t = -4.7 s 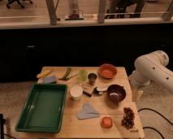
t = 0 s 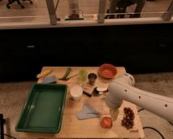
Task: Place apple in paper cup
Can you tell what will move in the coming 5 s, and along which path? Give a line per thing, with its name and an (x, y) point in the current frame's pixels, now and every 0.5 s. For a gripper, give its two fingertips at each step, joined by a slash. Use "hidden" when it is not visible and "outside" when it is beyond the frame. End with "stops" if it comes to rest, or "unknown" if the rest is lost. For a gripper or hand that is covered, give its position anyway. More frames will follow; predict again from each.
red apple: (106, 123) (106, 123) (106, 123) (106, 123) (106, 123) (106, 122) (106, 121) (106, 118) (104, 114) (102, 110) (100, 106)
robot's right gripper: (113, 121)/(103, 102) (111, 121)/(101, 102) (111, 123)/(101, 104) (111, 127)/(100, 108) (110, 131)/(100, 111) (110, 129)/(103, 115) (108, 123)/(106, 120) (109, 121)/(108, 120) (111, 118)/(110, 117) (109, 114)/(108, 111) (103, 107)/(103, 106)

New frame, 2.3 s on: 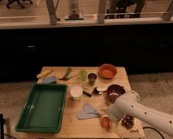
red apple: (106, 123) (105, 120) (106, 120) (105, 116) (103, 112) (101, 108) (99, 104) (96, 101) (94, 98) (91, 95) (88, 92)
robot's right gripper: (111, 131)/(101, 112) (109, 126)/(105, 118) (108, 122)/(108, 120) (110, 119)/(109, 118) (112, 116)/(110, 114) (106, 109)/(105, 108) (98, 104)/(98, 102) (94, 100)/(93, 99) (89, 95)/(89, 94) (86, 92)/(86, 91) (85, 90)/(85, 88)

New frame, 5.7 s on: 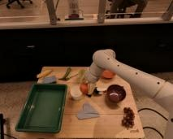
red apple: (85, 88) (82, 87) (78, 85) (77, 84) (77, 83) (76, 86) (77, 92) stops
robot's right gripper: (84, 88)/(83, 87) (84, 88)/(84, 87) (78, 86)/(77, 85) (78, 86)/(75, 83) (82, 90)/(71, 79) (83, 90)/(70, 78) stops

